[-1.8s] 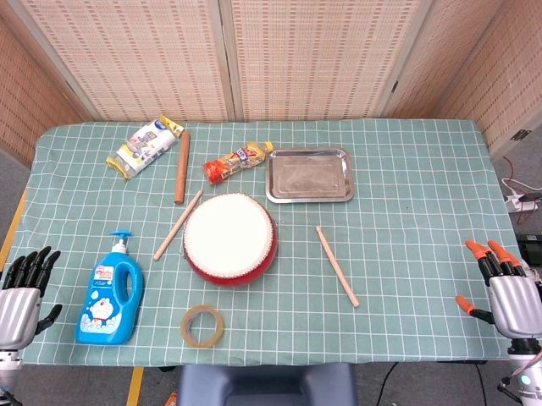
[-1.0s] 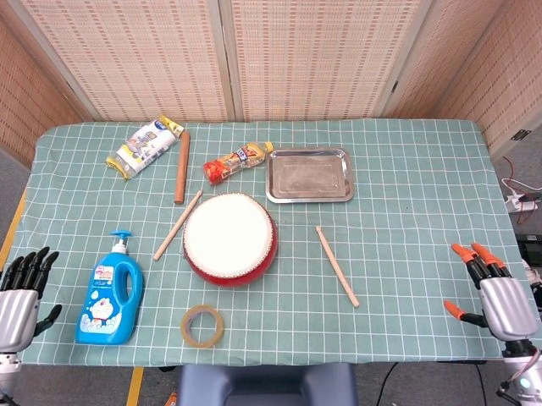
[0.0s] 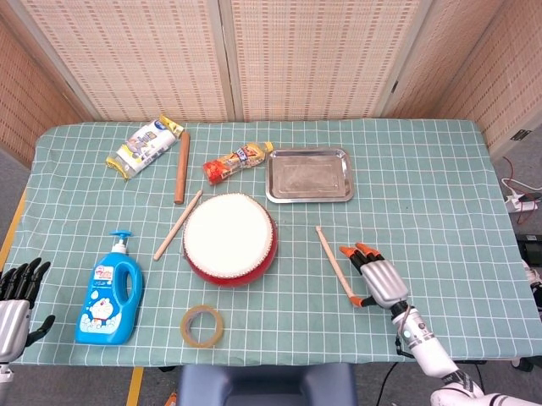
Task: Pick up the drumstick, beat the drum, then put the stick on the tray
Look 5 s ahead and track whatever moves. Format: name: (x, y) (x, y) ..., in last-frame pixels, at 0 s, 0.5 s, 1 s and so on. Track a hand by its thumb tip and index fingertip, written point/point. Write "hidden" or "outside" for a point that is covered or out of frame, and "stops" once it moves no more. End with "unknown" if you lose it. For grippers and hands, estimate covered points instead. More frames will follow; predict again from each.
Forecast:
wooden drumstick: (338, 266) (335, 266) (336, 266) (335, 266) (332, 267) (326, 274) (323, 278) (323, 278) (323, 276) (334, 261) (346, 245)
right robot hand: (351, 299)/(340, 248) (348, 293)/(340, 244) (345, 276)/(336, 246) (340, 259)/(329, 247) (331, 265)/(320, 255) (320, 282)/(309, 273) (317, 293)/(306, 279) (315, 291)/(307, 278) (313, 285)/(308, 275) (324, 264)/(322, 255) (342, 244)/(339, 233)

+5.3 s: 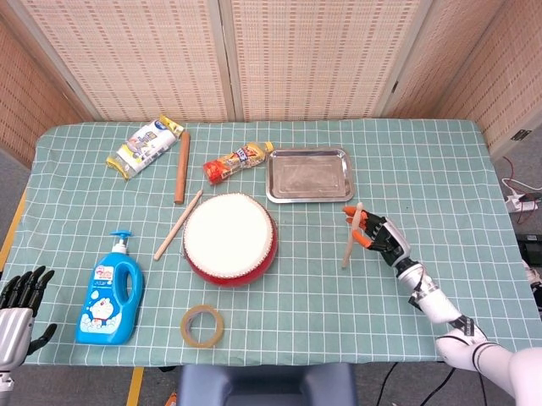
wooden drumstick: (352, 236) (347, 237) (354, 239) (364, 240) (366, 243) (359, 248) (346, 246) (340, 238) (343, 235) (330, 229) (290, 200)
right robot hand: (354, 233)/(349, 220) (349, 236)/(338, 226) (353, 241)/(343, 232) (357, 244)/(353, 234) (343, 250)/(341, 241) (328, 258)/(328, 250) (319, 257)/(336, 255) (314, 252)/(340, 254) (321, 244)/(343, 252) (318, 237)/(335, 239) (282, 212)/(292, 217)

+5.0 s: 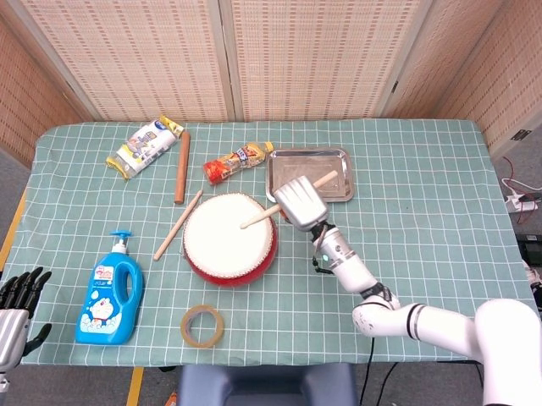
wooden drumstick: (290, 200) (271, 208) (272, 202) (282, 201) (277, 200) (278, 202) (283, 204) (284, 204) (281, 204) stops
right robot hand: (282, 212)/(292, 217) (262, 220)/(272, 224) (263, 215)/(274, 217) (274, 216)/(284, 218) (270, 213)/(280, 216) (271, 214)/(281, 217) (275, 217)/(285, 220) (276, 217)/(286, 219) (273, 215)/(284, 218) stops

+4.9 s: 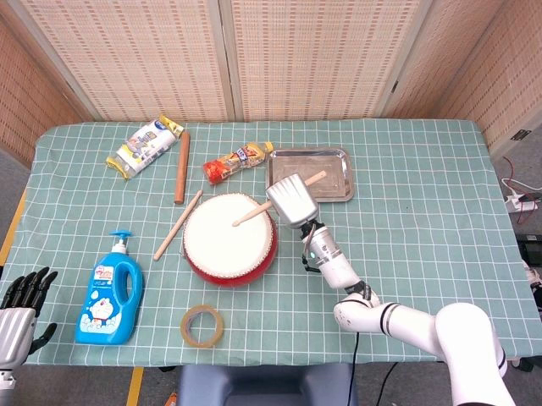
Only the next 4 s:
wooden drumstick: (279, 199) (285, 205) (279, 204) (289, 196) (331, 180) (322, 186) (300, 181) (293, 171) (294, 174)
left robot hand: (55, 324)/(57, 272) (56, 325)/(58, 272) (57, 324)/(58, 272) (57, 325)/(58, 273) (56, 327)/(57, 274) (53, 327)/(54, 273) (52, 326)/(53, 273) (49, 321)/(49, 269) (59, 307)/(60, 255)
right robot hand: (274, 211)/(284, 214) (277, 216)/(287, 218) (274, 212)/(284, 217) (284, 204)/(294, 208) (324, 185)/(327, 188) (314, 189)/(315, 184) (310, 192)/(309, 172) (314, 180)/(311, 157) (373, 207)/(369, 176)

